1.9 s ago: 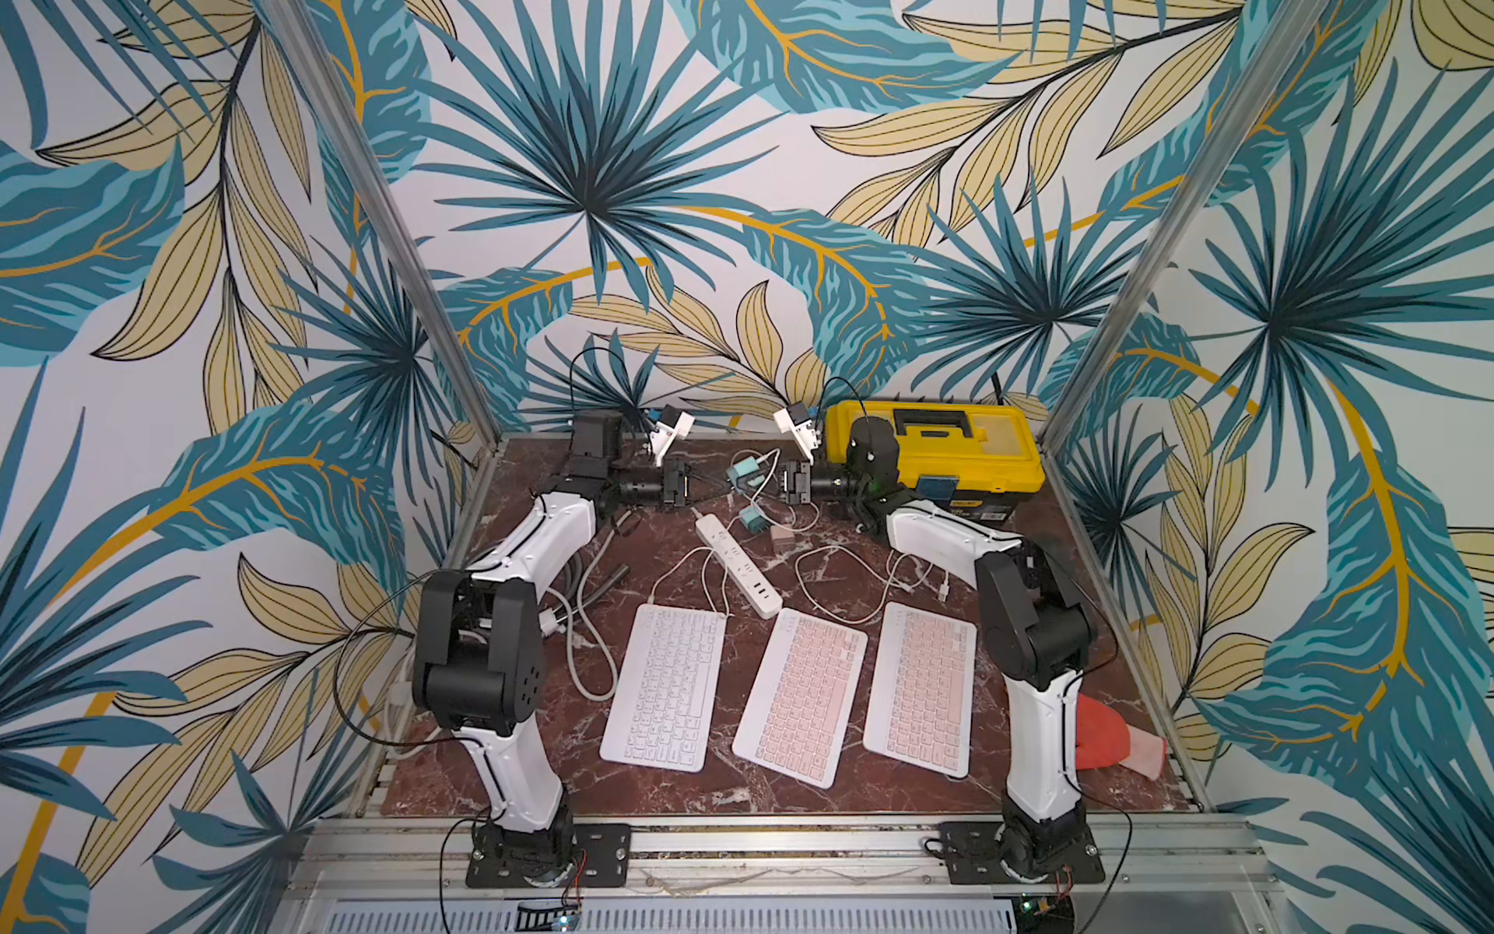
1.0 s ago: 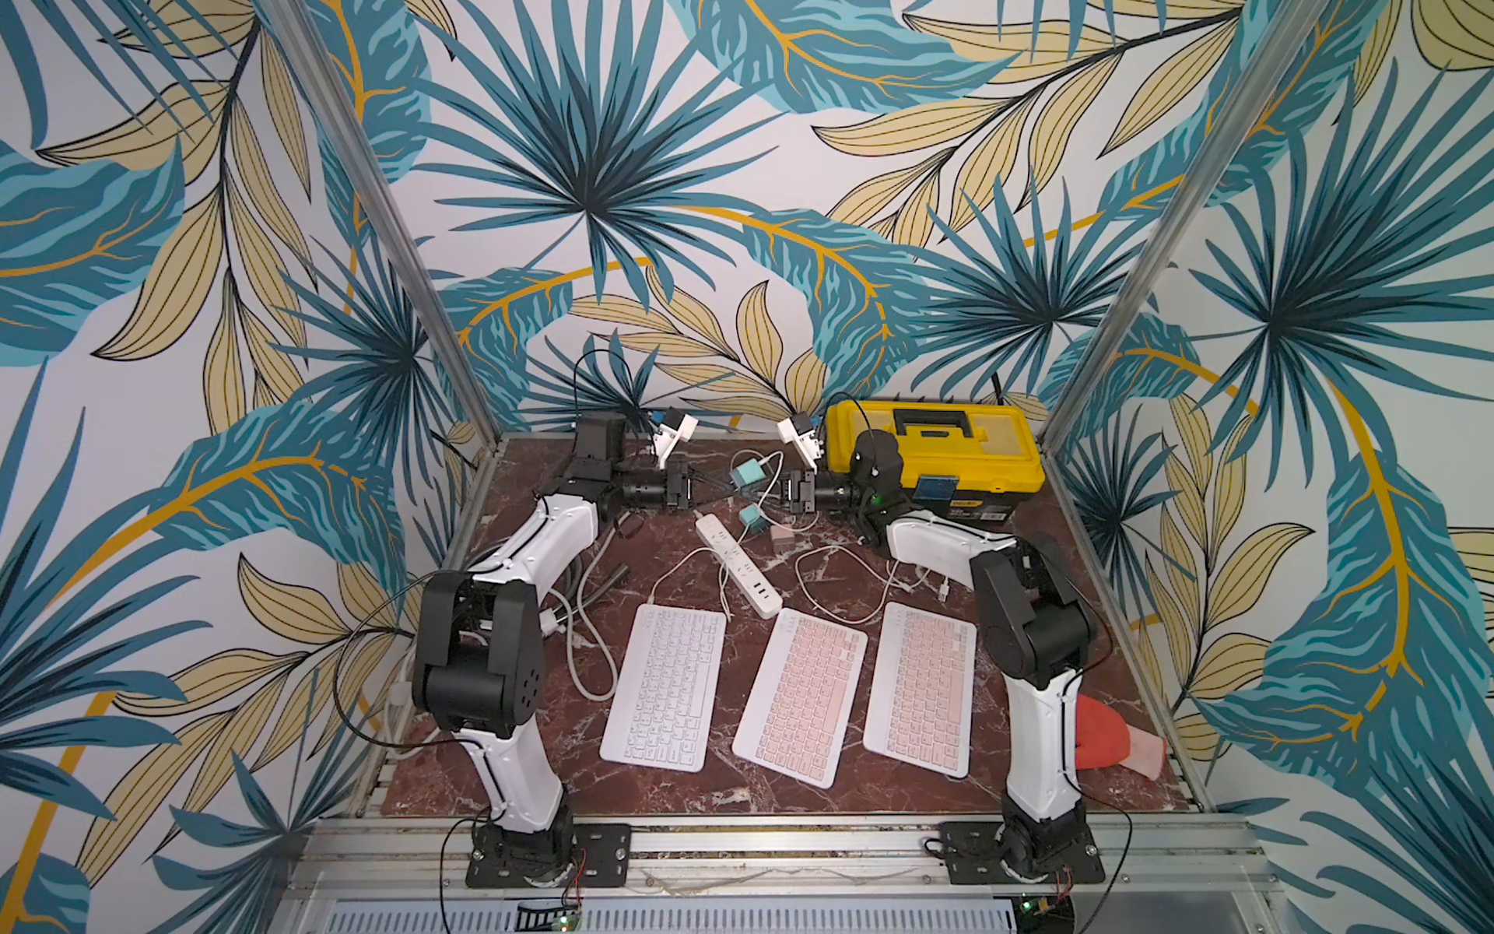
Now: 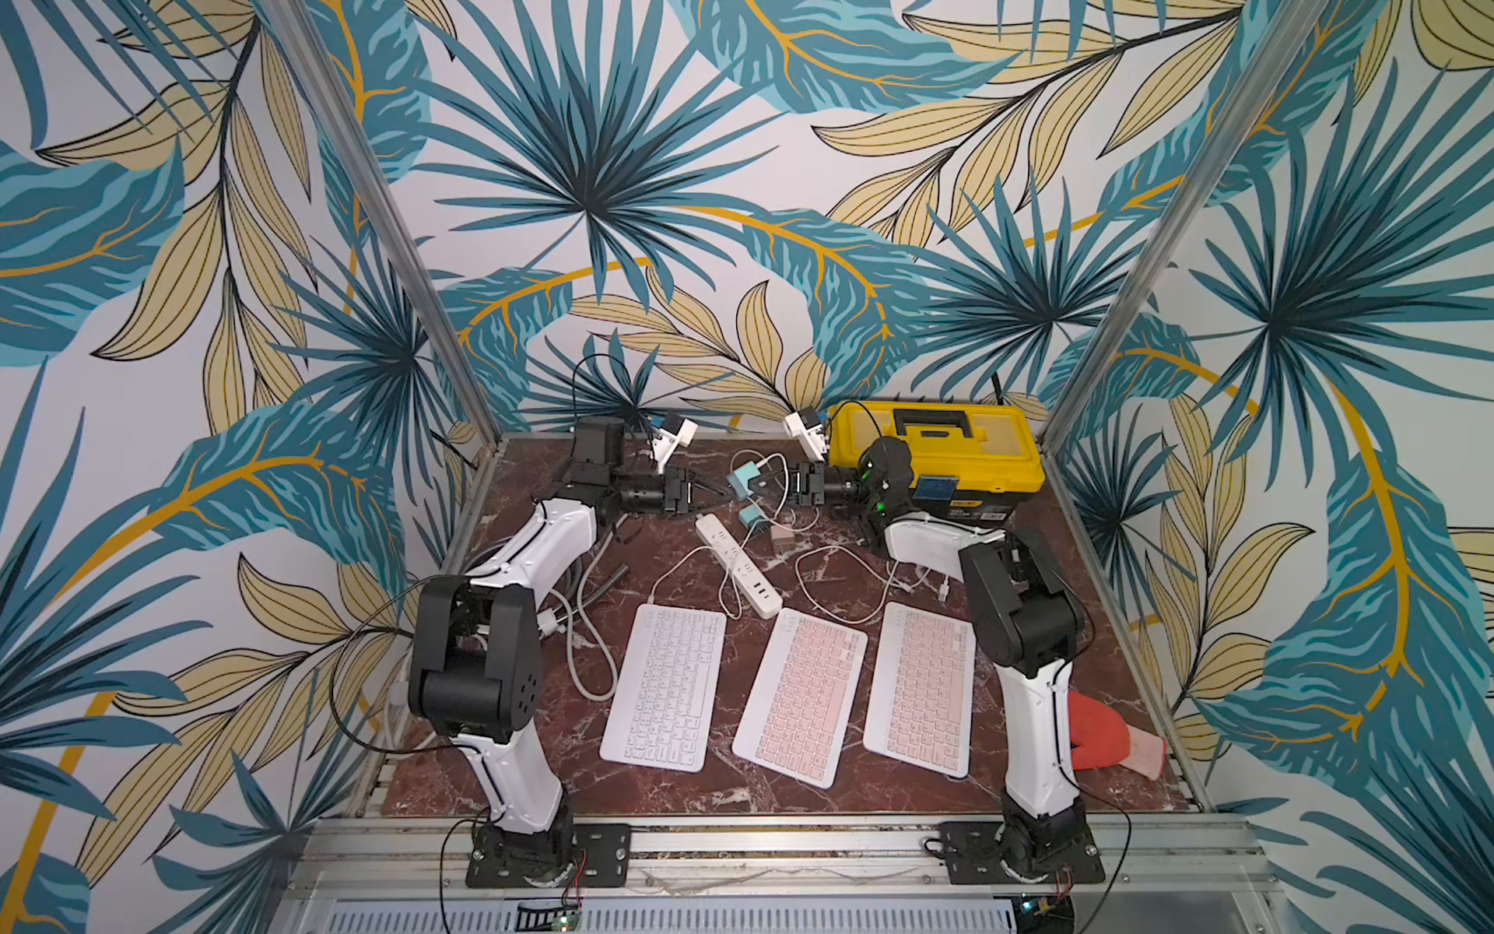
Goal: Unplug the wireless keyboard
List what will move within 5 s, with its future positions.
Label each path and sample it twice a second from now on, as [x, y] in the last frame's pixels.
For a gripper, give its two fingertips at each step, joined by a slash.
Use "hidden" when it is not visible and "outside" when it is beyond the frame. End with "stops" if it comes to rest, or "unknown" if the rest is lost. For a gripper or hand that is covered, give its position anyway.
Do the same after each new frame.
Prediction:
teal charger block: [745, 479] [743, 480] [741, 481] [738, 481] [734, 489] [736, 492] [739, 490] [736, 491] [737, 495] [736, 505] [720, 505]
robot's right gripper: [749, 483]/[747, 484] [744, 479]/[742, 480] [743, 481]/[741, 482] [751, 487]/[753, 489] [796, 504]/[805, 509] [758, 486]/[768, 495] [748, 483]/[757, 494] [749, 480]/[757, 493] [737, 469]/[742, 481] [739, 480]/[740, 482] [758, 474]/[759, 477]

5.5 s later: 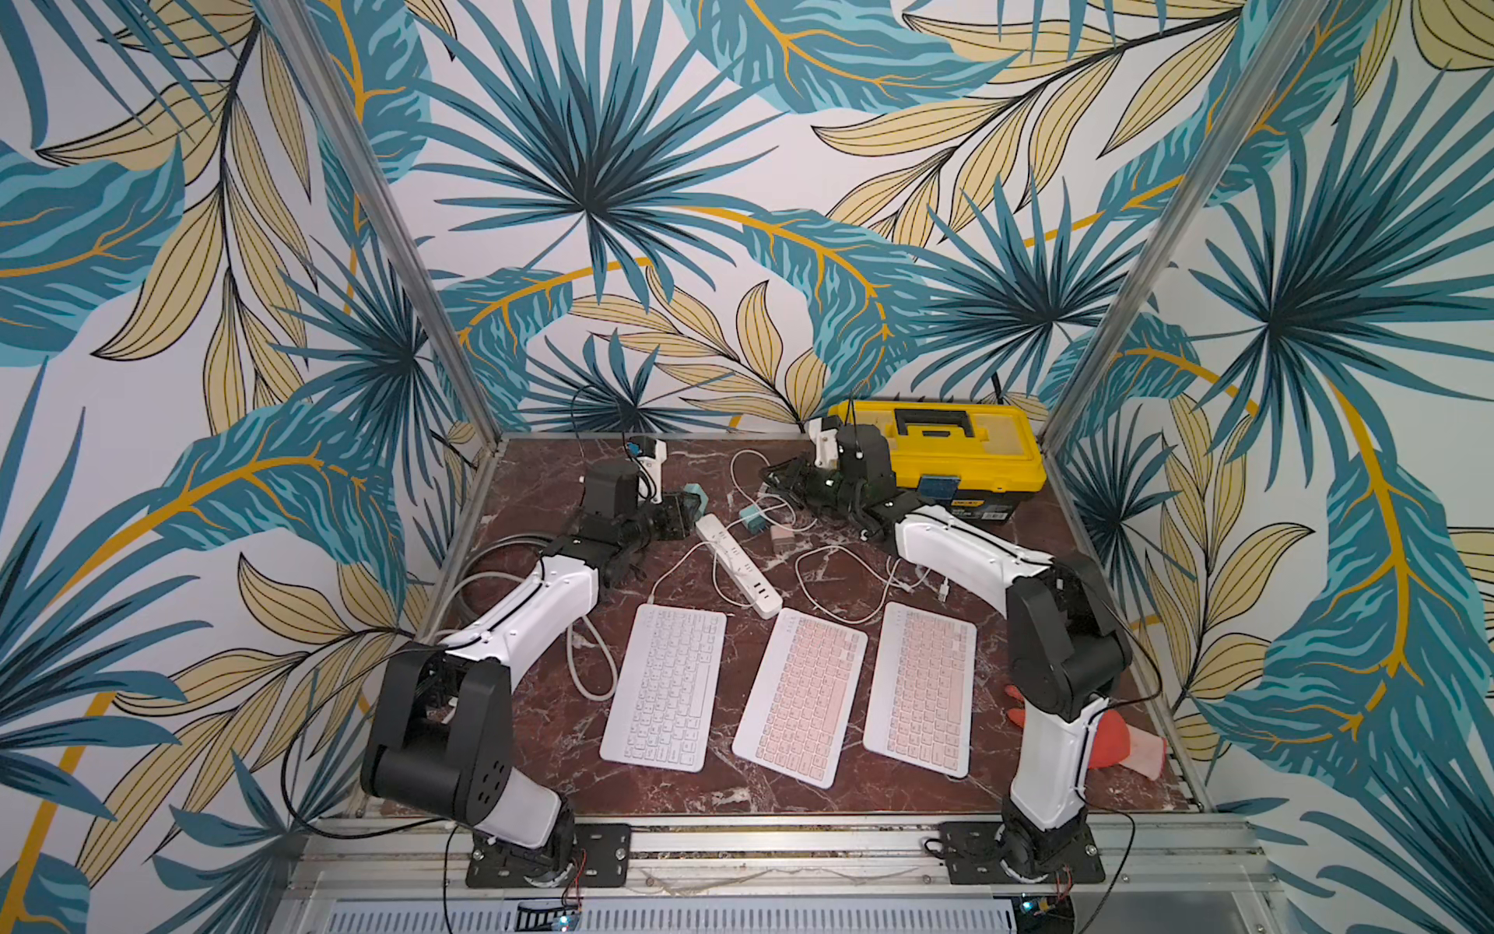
teal charger block: [693, 497] [684, 510] [675, 522] [668, 535] stops
robot's left gripper: [685, 500]/[698, 499] [663, 515]/[675, 510] [661, 537]/[671, 530] [650, 545]/[671, 524] [632, 548]/[656, 525] [617, 606]/[643, 583] [607, 646]/[628, 625] [623, 660]/[639, 645] [635, 663]/[652, 648] stops
robot's right gripper: [760, 473]/[762, 475] [739, 502]/[741, 502] [743, 542]/[745, 542] [746, 550]/[748, 550] [742, 550]/[744, 550] [702, 557]/[704, 557] [680, 581]/[692, 578] [698, 579]/[721, 572] [676, 565]/[698, 561] [664, 572]/[685, 573] [673, 571]/[691, 575]

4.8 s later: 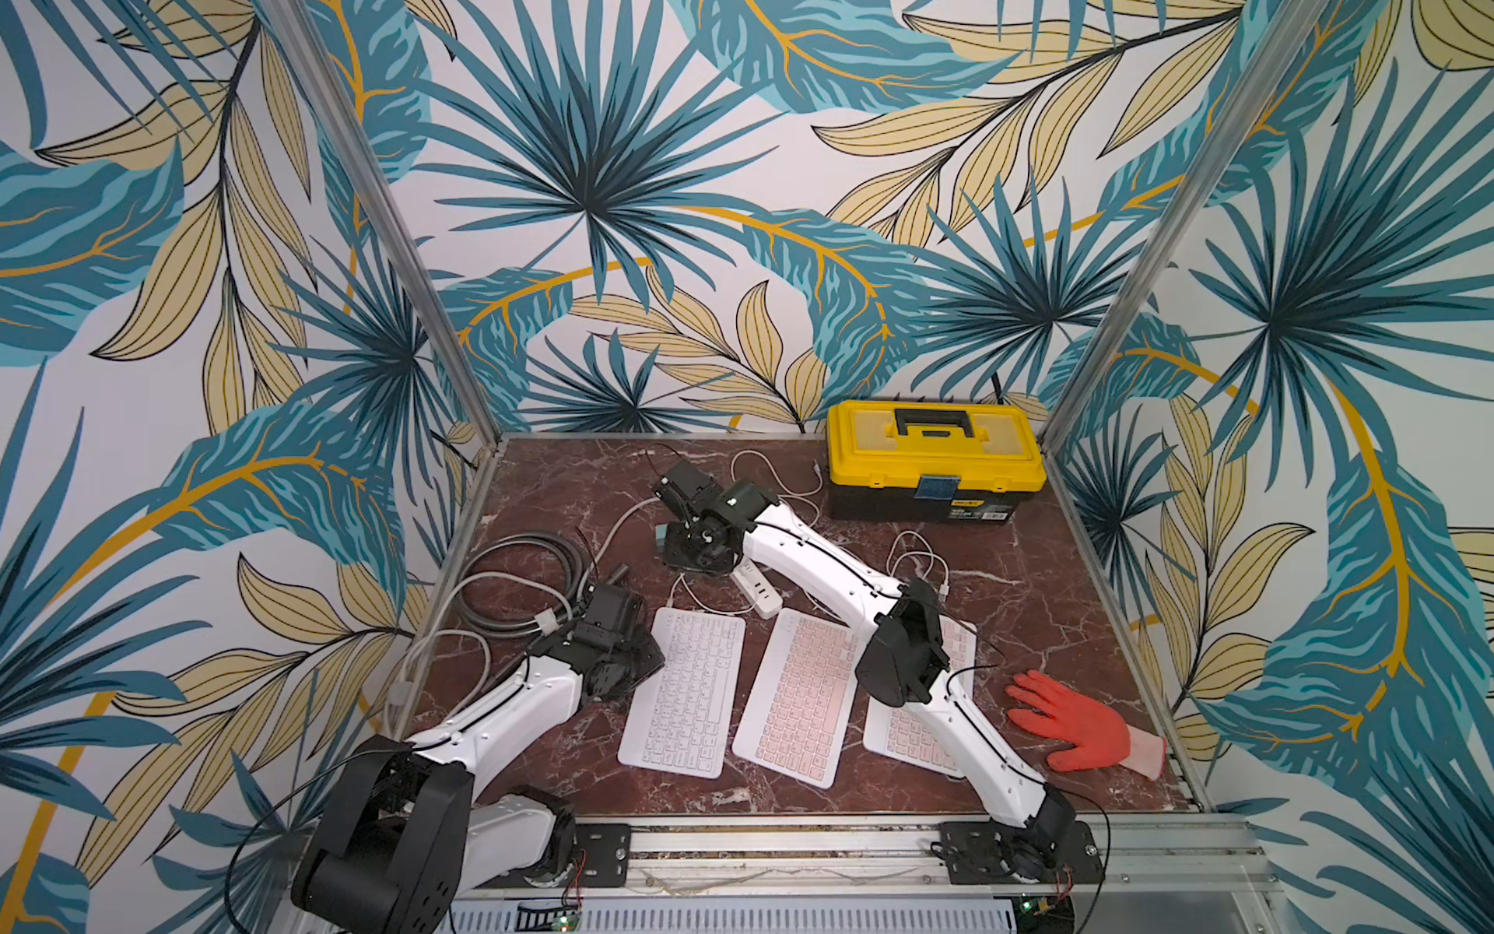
thin white charging cable: [710, 574] [710, 574] [710, 574] [724, 580] [736, 585] stops
robot's left gripper: [639, 669]/[657, 656] [640, 670]/[658, 657] [635, 675]/[655, 662] [630, 670]/[650, 656] [637, 670]/[656, 657] [664, 688]/[682, 677] [665, 690]/[684, 679] [671, 689]/[688, 677] [691, 677]/[709, 670] [696, 707]/[724, 714] [692, 717]/[721, 723]
robot's right gripper: [674, 563]/[693, 566] [663, 585]/[679, 588] [662, 601]/[676, 602] [689, 609]/[700, 609] [708, 616]/[721, 619] [705, 617]/[718, 623] [710, 622]/[713, 624] [711, 618]/[713, 619] [713, 609]/[716, 610] stops

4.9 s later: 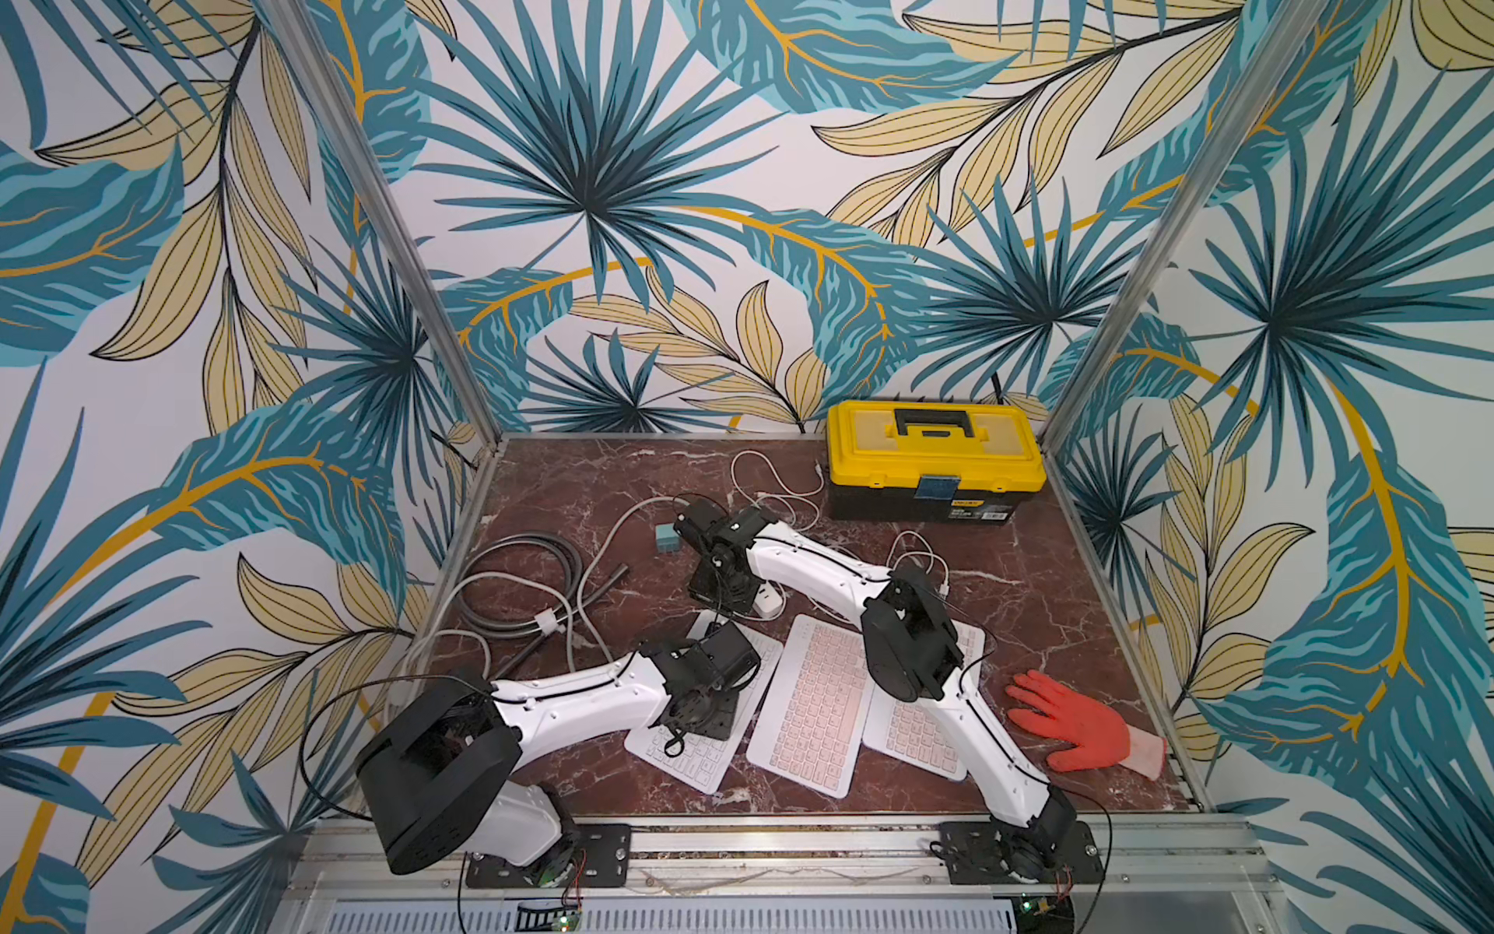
white wireless keyboard: [703, 700] [705, 700] [706, 698] [708, 696] [712, 696] [723, 698] [729, 699] [732, 702] [733, 707] [730, 709] [712, 696]
thin white charging cable: [745, 586] [745, 586] [746, 586] [747, 586] [749, 586] [759, 586] [758, 586] [756, 586] [760, 584] [768, 580] [775, 576]
robot's left gripper: [694, 715]/[722, 722] [689, 719]/[718, 721] [692, 717]/[721, 716] [703, 710]/[732, 707] [706, 713]/[734, 709] [718, 717]/[742, 713] [726, 720]/[750, 717] [729, 722]/[753, 718] [725, 725]/[749, 718] [702, 717]/[725, 703] [687, 688]/[713, 674]
robot's right gripper: [716, 605]/[719, 606] [716, 605]/[719, 606] [720, 602]/[723, 603] [711, 602]/[714, 603] [719, 604]/[722, 606] [732, 603]/[735, 604] [724, 605]/[727, 606] [712, 590]/[714, 591] [704, 581]/[707, 581] [733, 554]/[735, 554] [769, 526]/[772, 527]

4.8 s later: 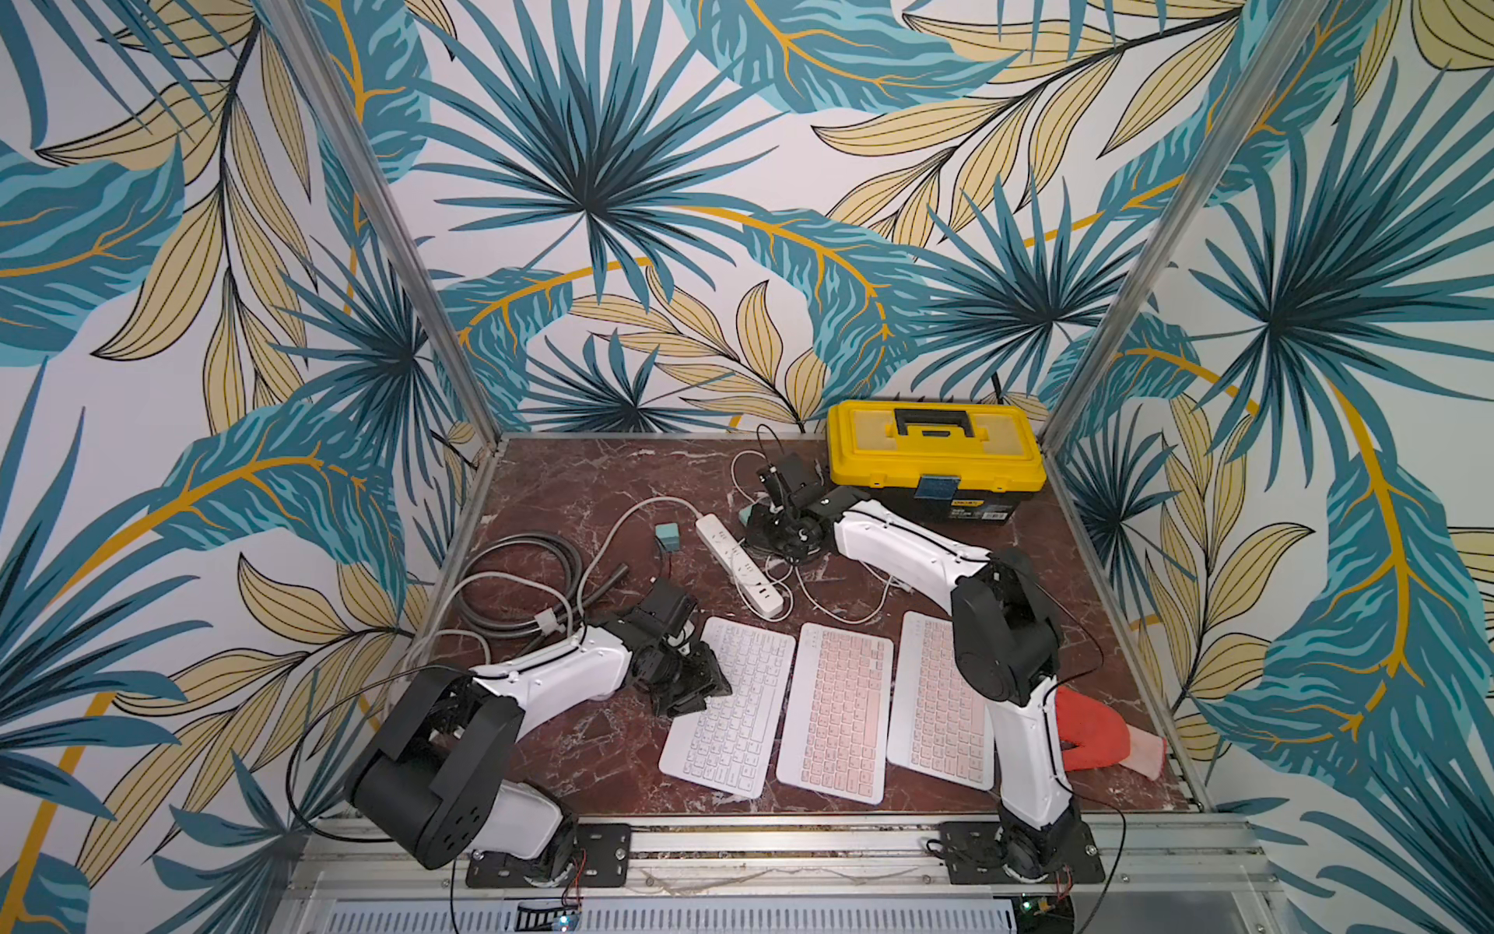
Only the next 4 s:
white wireless keyboard: [728, 708] [689, 679] stops
robot's left gripper: [702, 705]/[726, 692] [654, 653]/[680, 638] [645, 597]/[674, 583] [605, 563]/[649, 547] [559, 570]/[618, 558] [536, 579]/[595, 569] [541, 562]/[599, 555] stops
robot's right gripper: [753, 540]/[755, 541] [771, 545]/[783, 548] [784, 539]/[805, 547] [849, 510]/[883, 519] [937, 540]/[995, 555] [980, 565]/[1037, 589] [969, 565]/[1027, 580] [940, 564]/[996, 569] [942, 557]/[998, 563]

